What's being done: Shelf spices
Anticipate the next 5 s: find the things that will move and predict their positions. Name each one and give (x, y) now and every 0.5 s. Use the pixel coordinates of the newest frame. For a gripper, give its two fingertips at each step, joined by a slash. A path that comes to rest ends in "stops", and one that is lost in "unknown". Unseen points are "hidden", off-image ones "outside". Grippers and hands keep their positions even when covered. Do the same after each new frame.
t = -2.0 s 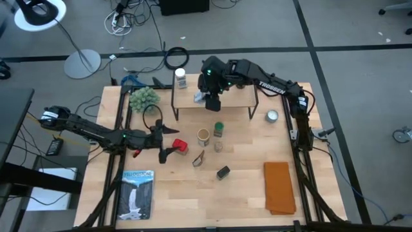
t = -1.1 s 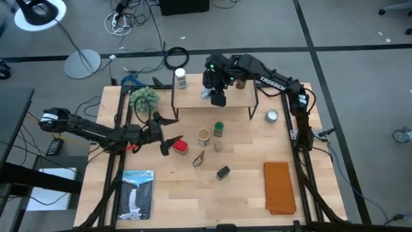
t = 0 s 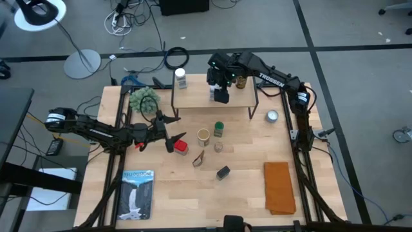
white-capped spice jar: (214, 91) (214, 91) (214, 91) (214, 91) (214, 91) (208, 92) (202, 93) (201, 93) (200, 92) (198, 92) (191, 91)
robot's right gripper: (215, 95)/(216, 85) (216, 89)/(217, 78) (227, 81)/(227, 80) (241, 93)/(241, 93) (227, 98)/(227, 98) (213, 90)/(213, 90) (211, 91)/(211, 91) (205, 102)/(205, 102) (201, 101)/(201, 101) (207, 98)/(207, 98) (196, 96)/(196, 96)

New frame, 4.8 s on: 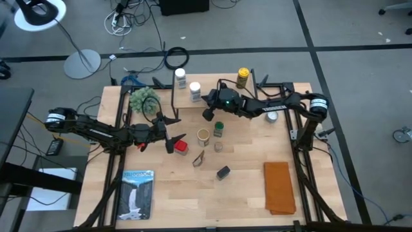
white-capped spice jar: (195, 92) (185, 91) (182, 90) stops
robot's right gripper: (201, 97)/(201, 97) (190, 98)/(190, 98) (188, 91)/(188, 91) (187, 88)/(187, 88) (188, 84)/(188, 84) (187, 81)/(187, 81) (191, 89)/(191, 89) (180, 96)/(180, 96) (184, 91)/(184, 91) (189, 88)/(189, 88) (190, 76)/(190, 76)

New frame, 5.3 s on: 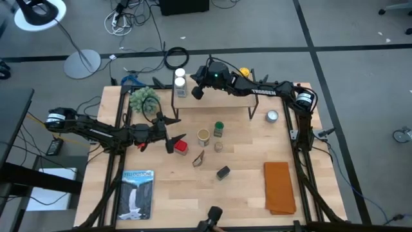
robot's right gripper: (190, 77)/(190, 77) (188, 79)/(188, 79) (187, 79)/(187, 79) (213, 70)/(213, 70) (239, 105)/(239, 105) (201, 84)/(201, 84) (189, 73)/(189, 73) (189, 75)/(189, 75) (188, 75)/(188, 75) (186, 77)/(186, 77) (185, 81)/(185, 81)

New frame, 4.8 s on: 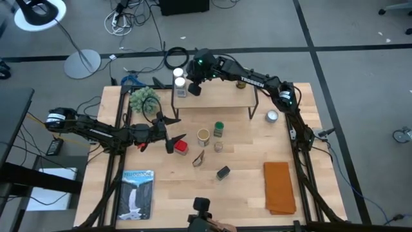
robot's right gripper: (187, 78)/(187, 78) (183, 83)/(183, 83) (182, 83)/(182, 83) (183, 77)/(183, 77) (185, 79)/(185, 79) (187, 93)/(187, 93) (183, 89)/(183, 89) (193, 92)/(193, 92) (213, 95)/(213, 95) (246, 117)/(246, 117) (243, 135)/(243, 134)

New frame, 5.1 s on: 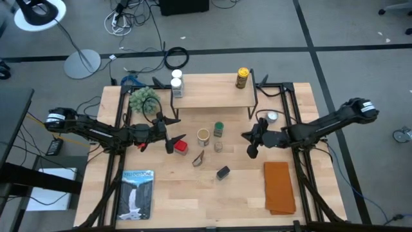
green-capped spice jar: (218, 130) (218, 130) (218, 129) (219, 128) (221, 127) (210, 109) (193, 83) (192, 78) stops
robot's right gripper: (241, 135)/(242, 134) (231, 134)/(236, 127) (221, 133)/(227, 122) (210, 133)/(214, 124) (219, 137)/(221, 129) (211, 111)/(212, 102) (189, 84)/(190, 76) (190, 81)/(191, 74) (190, 85)/(192, 74) (193, 78)/(194, 66) (201, 78)/(201, 77)

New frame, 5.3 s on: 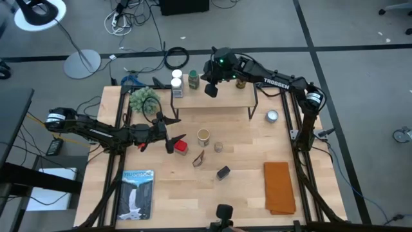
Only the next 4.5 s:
robot's right gripper: (201, 78)/(201, 78) (201, 80)/(201, 80) (199, 80)/(199, 80) (201, 85)/(201, 85) (195, 85)/(195, 85) (199, 85)/(199, 85) (217, 98)/(217, 98) (235, 132)/(235, 131) (225, 133)/(226, 133) (220, 132)/(221, 126)

